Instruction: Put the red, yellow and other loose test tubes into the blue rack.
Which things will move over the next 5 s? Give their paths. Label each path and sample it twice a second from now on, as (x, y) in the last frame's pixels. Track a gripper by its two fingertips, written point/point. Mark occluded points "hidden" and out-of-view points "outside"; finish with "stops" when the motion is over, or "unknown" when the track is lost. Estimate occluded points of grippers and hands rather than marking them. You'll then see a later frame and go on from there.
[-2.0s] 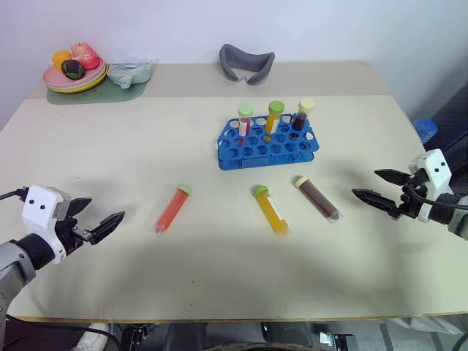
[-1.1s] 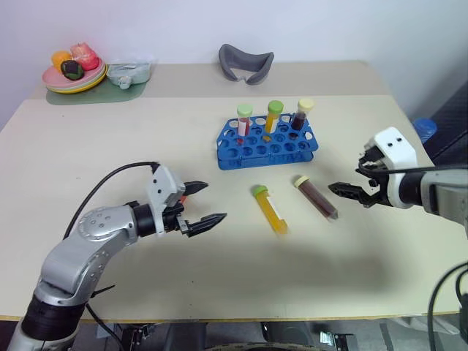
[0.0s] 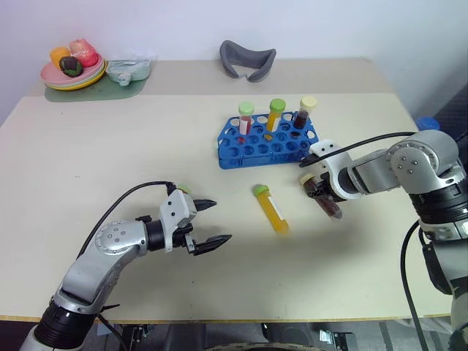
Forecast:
brown test tube with cream cap: (321, 197) (317, 140) (319, 115) (312, 124) (312, 131) (310, 136) (310, 136) (310, 136) (310, 136) hidden hidden
yellow test tube with green cap: (271, 210) (271, 210) (271, 210) (271, 210) (271, 210) (271, 210) (272, 206) (274, 197) (276, 189) (281, 113) (285, 120)
left gripper: (217, 203)/(232, 235) (216, 191)/(234, 221) (220, 171)/(244, 195) (226, 167)/(249, 192) (217, 170)/(240, 194) (205, 170)/(227, 195) (205, 170)/(225, 196) (205, 178)/(224, 205) (205, 186)/(224, 214) (203, 172)/(226, 195) (203, 172)/(226, 195)
right gripper: (322, 185)/(308, 194) (319, 125)/(303, 133) (329, 107)/(312, 105) (322, 116)/(306, 116) (335, 117)/(309, 124) (323, 140)/(293, 161) (279, 179)/(256, 198) (279, 177)/(260, 191) (279, 175)/(264, 184) (292, 103)/(274, 105) (297, 109)/(280, 111)

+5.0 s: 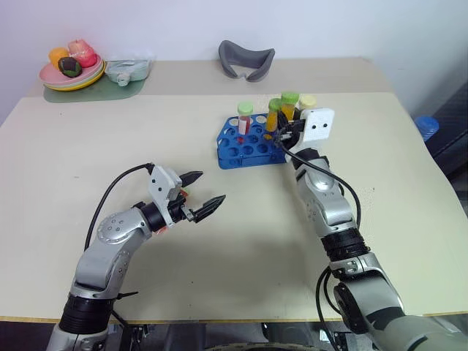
yellow test tube with green cap: (285, 120) (276, 121) (276, 127) (279, 139) stops
red test tube with light green cap: (173, 209) (173, 209) (173, 209) (173, 209) (173, 209) (173, 209) (179, 202) (211, 168) (242, 134) (253, 124) (253, 128)
left gripper: (203, 172)/(226, 195) (205, 170)/(228, 193) (203, 173)/(226, 196) (203, 170)/(226, 192) (171, 163)/(197, 180) (163, 197)/(186, 208) (174, 192)/(192, 202) (206, 157)/(224, 168) (238, 123)/(255, 134) (248, 113)/(265, 122) (248, 118)/(265, 123)
right gripper: (297, 109)/(280, 111) (286, 110)/(268, 113) (287, 117)/(269, 119) (293, 110)/(261, 113) (284, 119)/(259, 154) (241, 179)/(235, 223) (241, 185)/(233, 227) (254, 182)/(240, 217) (267, 180)/(248, 207) (273, 179)/(251, 202) (274, 178)/(251, 201)

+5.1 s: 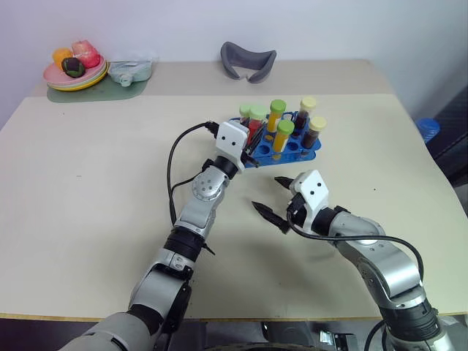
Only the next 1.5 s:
red test tube with light green cap: (253, 129) (253, 132) (249, 143) (249, 143)
left gripper: (248, 119)/(265, 124) (249, 124)/(265, 129) (242, 114)/(265, 127) (149, 160)/(171, 173)
right gripper: (274, 178)/(252, 201) (279, 173)/(255, 195) (286, 170)/(262, 192) (355, 169)/(327, 188)

